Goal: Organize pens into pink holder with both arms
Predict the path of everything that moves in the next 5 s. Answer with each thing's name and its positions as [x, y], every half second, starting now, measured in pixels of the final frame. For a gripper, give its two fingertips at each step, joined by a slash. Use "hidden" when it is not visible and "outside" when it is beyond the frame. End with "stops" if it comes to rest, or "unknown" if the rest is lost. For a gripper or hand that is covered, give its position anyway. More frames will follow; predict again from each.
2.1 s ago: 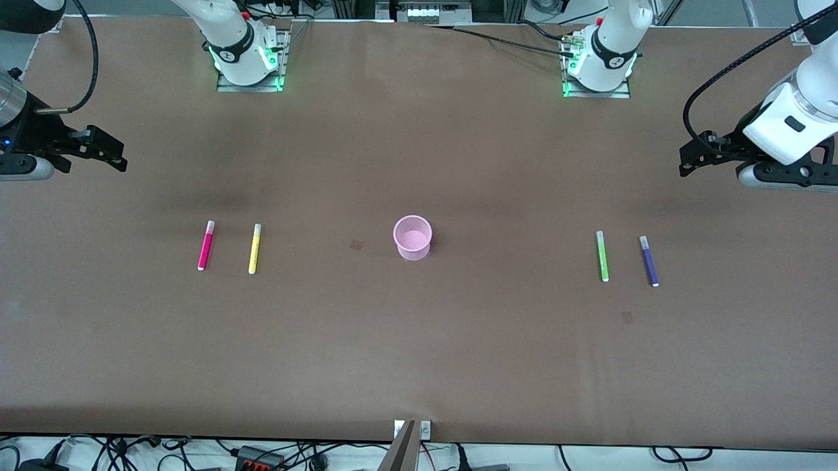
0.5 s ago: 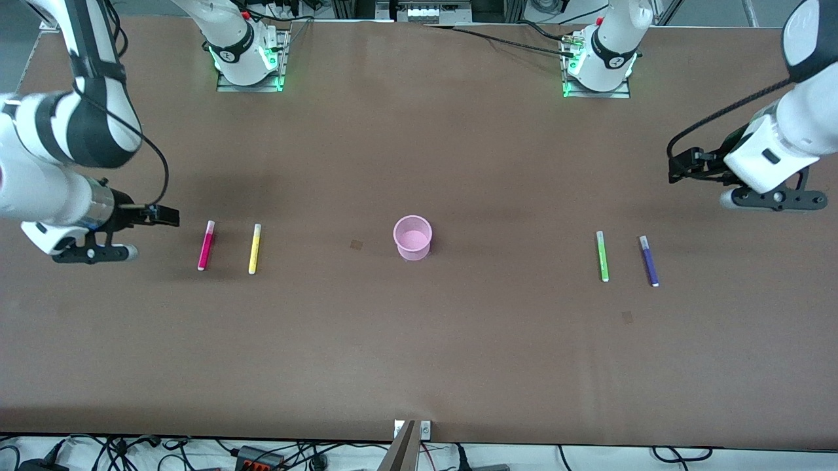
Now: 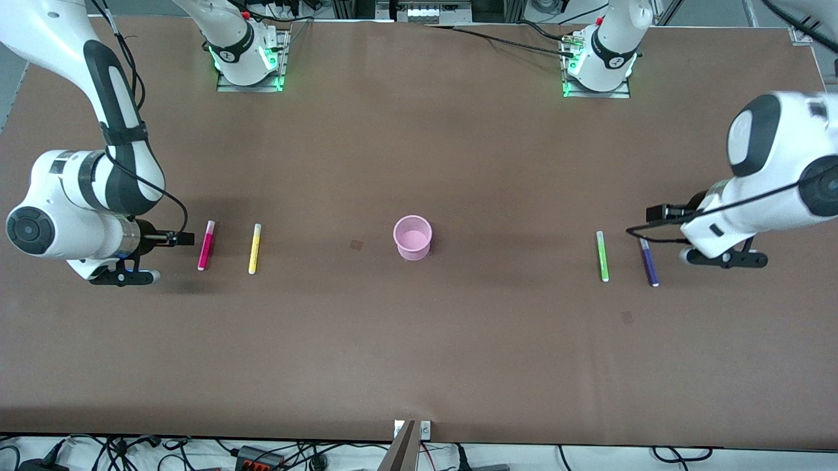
pink pen: [206, 245] [206, 245] [206, 245] [206, 245] [204, 245] [212, 242] [234, 249] [233, 256] [232, 257] [241, 261] [255, 265]
purple pen: [648, 260] [648, 260] [648, 260] [648, 260] [649, 261] [643, 253] [612, 224] [547, 207] [481, 226] [443, 227] [416, 221]
robot's left gripper: [651, 220]/[696, 222] [651, 262]/[691, 262] [645, 272]/[675, 272] [644, 273]/[663, 273] [648, 273]/[655, 273] [644, 270]/[650, 270] [604, 238]/[612, 240] [539, 212]/[546, 216] [476, 229]/[479, 237] [420, 225]/[419, 233] [388, 214]/[387, 221]
robot's right gripper: [153, 240]/[190, 241] [171, 252]/[206, 252] [179, 253]/[210, 253] [185, 257]/[210, 257] [196, 258]/[202, 258] [203, 258]/[209, 256] [239, 263]/[245, 260] [231, 272]/[238, 268] [230, 274]/[237, 270] [236, 274]/[242, 270] [262, 277]/[269, 272]

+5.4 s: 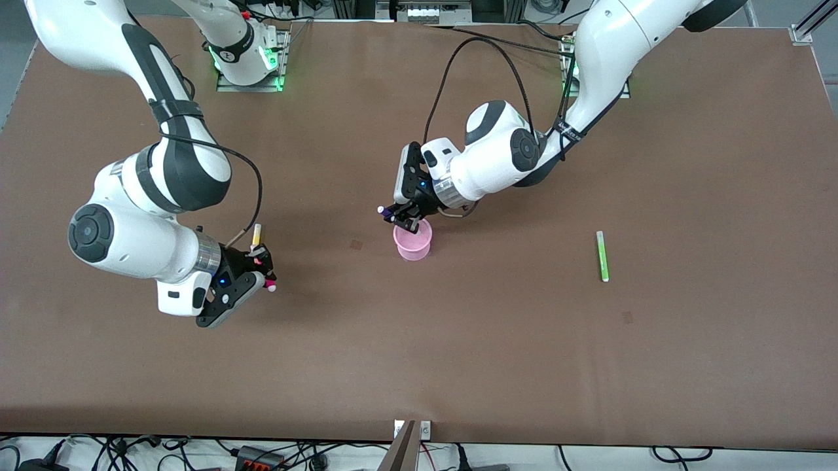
pink pen: [264, 268] [272, 267] [272, 267] [301, 263] [335, 257] [394, 242] [423, 236] [431, 234] [433, 230] stops
purple pen: [397, 217] [399, 222] [409, 235] stops
robot's left gripper: [388, 212]/[387, 219] [392, 216]/[390, 223] [396, 218]/[394, 232] [405, 208]/[398, 241] [450, 171]/[450, 213] [524, 161]/[545, 203] [625, 168]/[672, 197] [678, 158]/[733, 161] [683, 149]/[738, 154] stops
robot's right gripper: [265, 283]/[271, 278] [274, 280]/[280, 275] [274, 280]/[280, 275] [279, 279]/[284, 274] [335, 267]/[340, 261] [404, 249]/[407, 242] [427, 239]/[428, 231] [444, 237]/[445, 230] [440, 230]/[442, 223] stops

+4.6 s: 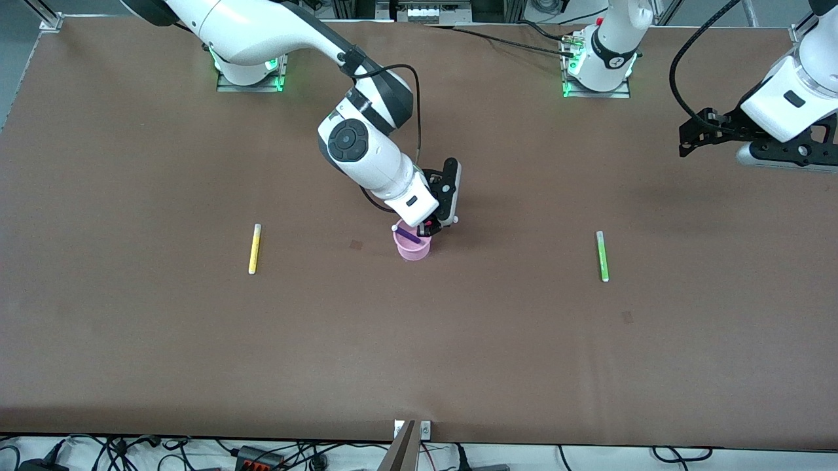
pink pen: [436, 226] [436, 228] [432, 229] [429, 230] [429, 232] [427, 233] [424, 235] [421, 237] stops
robot's right gripper: [445, 226]/[447, 219] [444, 225]/[445, 218] [440, 226]/[441, 219] [437, 227]/[438, 221] [437, 230]/[438, 223] [433, 233]/[433, 226] [432, 235]/[433, 228] [430, 238]/[431, 232] [429, 244]/[431, 228] [429, 251]/[437, 215] [389, 232]/[414, 198]

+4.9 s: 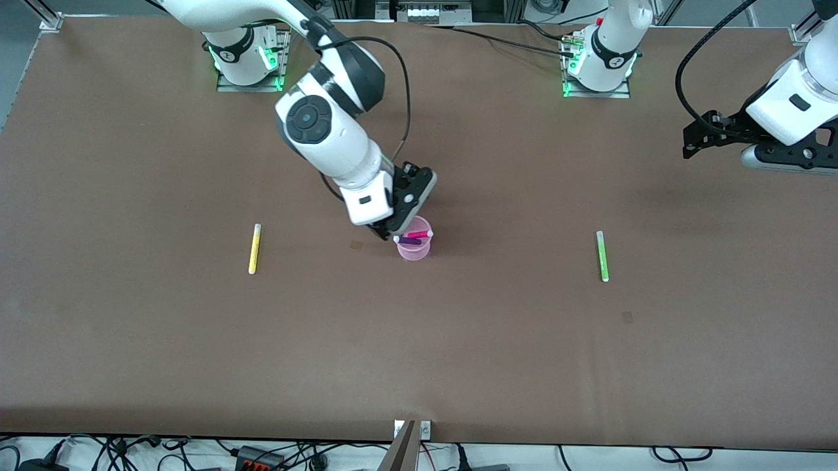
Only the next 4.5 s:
robot's right gripper: [399, 233]/[422, 199] [313, 223]/[349, 199] [231, 224]/[273, 213] [160, 229]/[208, 228] [94, 221]/[145, 225] [40, 200]/[95, 203] [55, 171]/[108, 172] [62, 166]/[114, 167] stops

